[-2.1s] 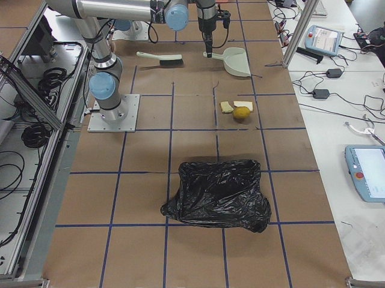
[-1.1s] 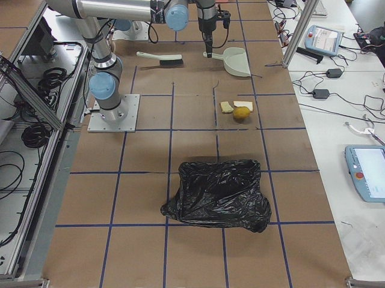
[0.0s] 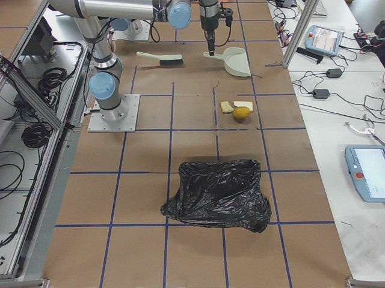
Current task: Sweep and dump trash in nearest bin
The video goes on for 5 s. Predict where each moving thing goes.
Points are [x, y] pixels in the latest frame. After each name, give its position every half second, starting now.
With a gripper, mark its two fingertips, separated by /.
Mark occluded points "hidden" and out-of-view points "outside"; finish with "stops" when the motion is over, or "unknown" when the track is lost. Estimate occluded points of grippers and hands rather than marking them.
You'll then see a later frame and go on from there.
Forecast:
robot's left gripper: outside/[184, 7] [173, 10]/[174, 17] [168, 27]/[167, 35] [165, 33]/[164, 41] [164, 40]/[162, 47] [165, 43]/[163, 52] [158, 47]/[159, 56] [154, 50]/[154, 59] [151, 51]/[151, 60] stops

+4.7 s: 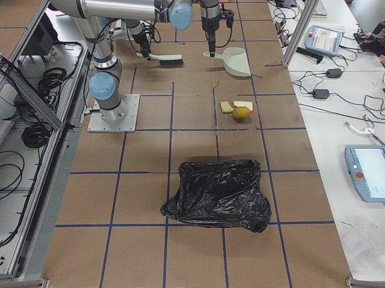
white hand brush with dark bristles: [164, 59] [164, 59] [164, 59] [165, 59] [170, 54] [176, 50] [182, 43] hidden hidden hidden hidden
robot's left gripper: [150, 52]/[150, 60] [149, 55]/[148, 60] [148, 56]/[148, 60] [148, 57]/[148, 59] [151, 55]/[151, 57] [160, 46]/[159, 49] [169, 36]/[169, 38] [180, 26]/[180, 29] [191, 13]/[191, 15] [195, 8]/[195, 10] [194, 9]/[194, 11]
robot's right gripper: [212, 45]/[212, 57] [212, 45]/[212, 57] [212, 45]/[212, 57] [212, 45]/[213, 57] [212, 45]/[213, 57] [212, 45]/[213, 57] [212, 45]/[213, 57] [212, 45]/[212, 56] [212, 45]/[212, 57] [215, 42]/[217, 53] [216, 39]/[218, 49]

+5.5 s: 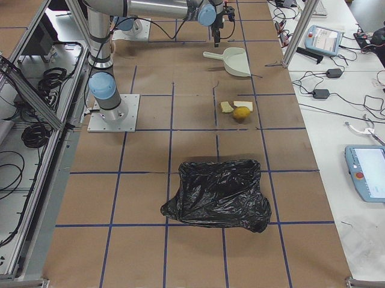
robot's right gripper: [214, 38]/[216, 48] [213, 38]/[216, 47] [211, 42]/[214, 51] [212, 48]/[213, 57] [213, 52]/[214, 61] [213, 53]/[214, 62] [214, 55]/[214, 62] [215, 57]/[215, 60] [216, 52]/[216, 55] [216, 48]/[216, 51] [216, 51]/[217, 54]

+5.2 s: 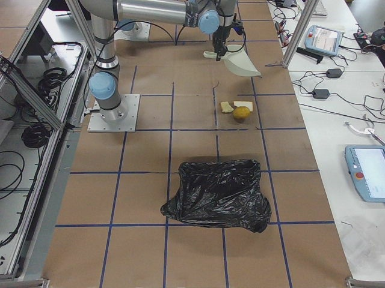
white hand brush with dark bristles: hidden hidden hidden hidden [224, 58] [228, 69] [231, 80] [228, 86] [225, 93] [225, 100] [226, 108]
pale green dustpan: [237, 61] [237, 73] [236, 85] [235, 107] [234, 130] [238, 135] [242, 138] [241, 137] [241, 135] stops
robot's left gripper: [189, 12]/[189, 14] [189, 12]/[189, 14] [190, 16]/[190, 18] [195, 30]/[194, 33] [204, 47]/[203, 50] [211, 63]/[211, 66] [213, 75]/[213, 78] [211, 84]/[211, 87] [207, 89]/[207, 92] [205, 94]/[206, 97] [207, 103]/[208, 106]
robot's right gripper: [216, 55]/[217, 59] [216, 69]/[219, 72] [216, 91]/[221, 95] [225, 117]/[232, 119] [236, 139]/[244, 139] [239, 148]/[246, 147] [248, 152]/[254, 151] [248, 152]/[254, 151] [245, 152]/[251, 151] [244, 150]/[250, 149] [244, 148]/[251, 147]

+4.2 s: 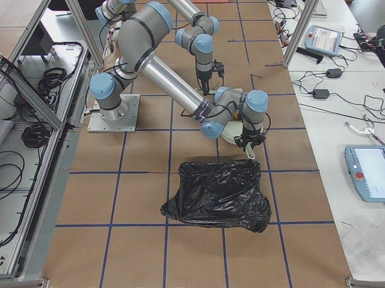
white hand brush with dark bristles: [224, 95] [225, 103] [227, 111] [227, 117] [226, 119] [226, 115] [226, 107] [227, 102] [230, 101] [232, 105] [232, 112]
round yellow-brown potato: [241, 113] [242, 117] [244, 122] [245, 125] [245, 127] stops
robot's left gripper: [205, 91]/[206, 94] [206, 98]/[207, 101] [207, 106]/[208, 109] [202, 115]/[203, 117] [196, 118]/[197, 120] [196, 113]/[196, 115] [196, 102]/[196, 105] [205, 94]/[205, 97] [214, 93]/[215, 96] [214, 96]/[214, 100] [210, 104]/[210, 107]

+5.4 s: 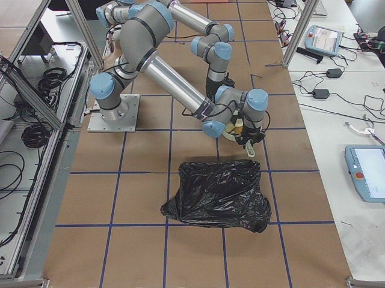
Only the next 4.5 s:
white hand brush with dark bristles: [232, 117] [232, 116] [227, 109] [217, 93] [207, 74] [197, 58] [189, 57] [180, 55] [174, 55] [168, 55]
pale green dustpan: [241, 132] [241, 131] [241, 131] [240, 129] [240, 126] [239, 123] [236, 119] [233, 114] [227, 113] [221, 114]
yellow sponge piece: [229, 128] [229, 127] [229, 127] [229, 125] [230, 122] [229, 120] [226, 115] [222, 110] [217, 108] [210, 109]
pale bread slice: [243, 124] [243, 124] [243, 123] [243, 121] [243, 119] [242, 116] [239, 111] [236, 106] [231, 105] [225, 106]
round yellow-brown potato: [242, 130] [242, 130] [242, 129] [242, 127] [242, 125] [242, 122] [238, 117] [235, 112] [230, 111] [224, 112]
robot's left gripper: [207, 109]/[208, 112] [207, 110]/[207, 113] [205, 100]/[205, 103] [201, 85]/[202, 88] [195, 64]/[195, 67] [179, 52]/[179, 55] [172, 47]/[172, 50] [165, 48]/[165, 51] [155, 50]/[155, 53] [151, 50]/[150, 53]
robot's right gripper: [244, 148]/[250, 147] [244, 147]/[250, 147] [244, 147]/[250, 146] [244, 145]/[250, 144] [243, 141]/[249, 141] [244, 140]/[250, 139] [243, 136]/[250, 136] [239, 128]/[246, 128] [231, 130]/[238, 129] [225, 134]/[233, 134]

